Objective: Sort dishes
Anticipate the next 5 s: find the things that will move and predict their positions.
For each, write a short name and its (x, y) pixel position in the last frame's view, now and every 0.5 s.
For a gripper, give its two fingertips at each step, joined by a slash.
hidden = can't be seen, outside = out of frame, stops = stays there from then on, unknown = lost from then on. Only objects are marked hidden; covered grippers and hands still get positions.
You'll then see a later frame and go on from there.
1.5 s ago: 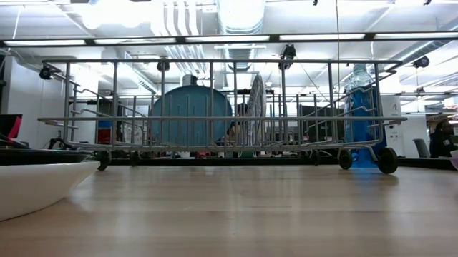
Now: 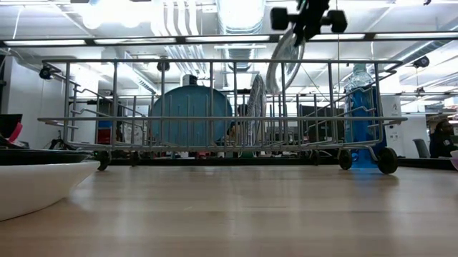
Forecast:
white patterned plate: (286, 60) (284, 68) (283, 77) (280, 88) (279, 94) (279, 94) (279, 94) (279, 95) (279, 94) (282, 84) (281, 87)
robot's right gripper: (297, 44)/(297, 44) (292, 61)/(292, 61) (290, 64)/(291, 64) (288, 71)/(289, 71) (286, 76)/(287, 76) (286, 76)/(287, 76) (286, 76)/(287, 76) (287, 79)/(288, 79) (288, 76)/(288, 76) (289, 64)/(289, 63) (288, 69)/(288, 69)

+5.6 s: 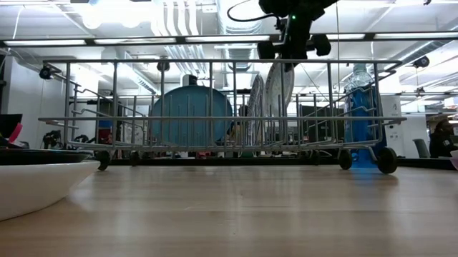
robot's right gripper: (286, 69)/(287, 69) (283, 75)/(284, 74) (286, 68)/(287, 68) (285, 70)/(286, 69) (281, 80)/(281, 80) (282, 74)/(282, 74) (281, 72)/(281, 72) (282, 74)/(282, 74) (284, 71)/(284, 71) (282, 70)/(283, 70) (279, 78)/(280, 78)

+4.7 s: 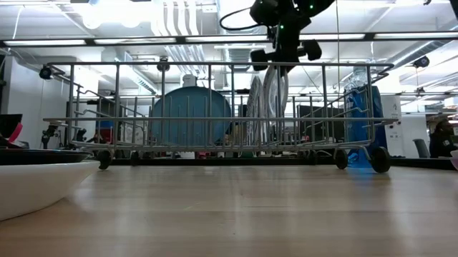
white patterned plate: (276, 96) (275, 99) (272, 97) (272, 96) (273, 98) (272, 98) (270, 98) (270, 99) (269, 111) (271, 116) (272, 116)
robot's right gripper: (281, 74)/(281, 74) (279, 78)/(279, 78) (277, 75)/(277, 75) (277, 75)/(278, 75) (277, 78)/(278, 78) (275, 77)/(276, 77) (274, 76)/(274, 76) (273, 78)/(273, 78) (267, 81)/(272, 81) stops

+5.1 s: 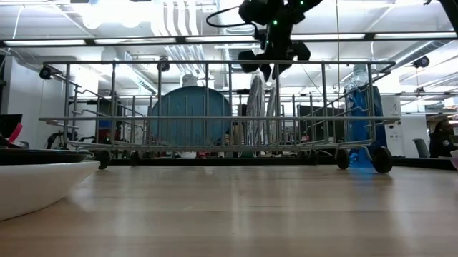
green flower plate: (29, 158) (29, 158) (29, 158) (29, 158) (29, 158) (29, 158) (36, 156) (48, 154) (53, 148) (45, 134) (36, 109)
large white bowl: (30, 188) (30, 188) (30, 188) (30, 188) (30, 188) (30, 188) (33, 189) (41, 191) (43, 192) (44, 193) (46, 195)
robot's right gripper: (266, 80)/(271, 79) (274, 64)/(279, 63) (286, 26)/(287, 26) outside (238, 18)/(239, 21) (162, 109)/(175, 125) (100, 117)/(129, 141) (86, 133)/(123, 160) (95, 161)/(111, 171) (100, 137)/(104, 140) (84, 102)/(85, 103)

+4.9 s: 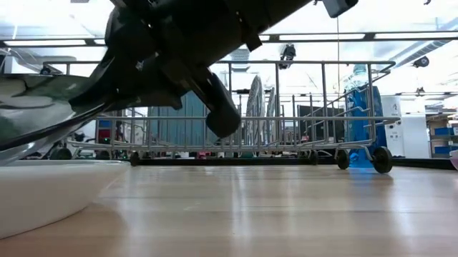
green flower plate: (36, 116) (35, 82) (33, 65) (31, 60) (36, 68) (31, 58) (39, 54) (66, 38) (82, 14) hidden hidden
robot's right gripper: (84, 108)/(85, 108) (71, 60)/(72, 61) (69, 34)/(70, 34) outside outside outside outside outside outside outside outside

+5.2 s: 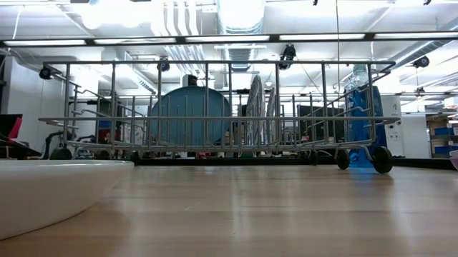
green flower plate: hidden hidden (252, 1) (244, 11) (232, 27) (228, 44) (231, 61) (224, 76) (226, 83) (227, 89) (225, 101)
robot's left gripper: outside outside outside outside (116, 6)/(125, 19) (108, 17)/(120, 29) (103, 25)/(117, 36) stops
robot's right gripper: outside outside outside (252, 6)/(253, 8) (241, 26)/(243, 27) (241, 37)/(244, 38) (239, 49)/(242, 49) (233, 65)/(236, 65) (234, 71)/(237, 71) (235, 74)/(238, 74) (231, 87)/(234, 87)

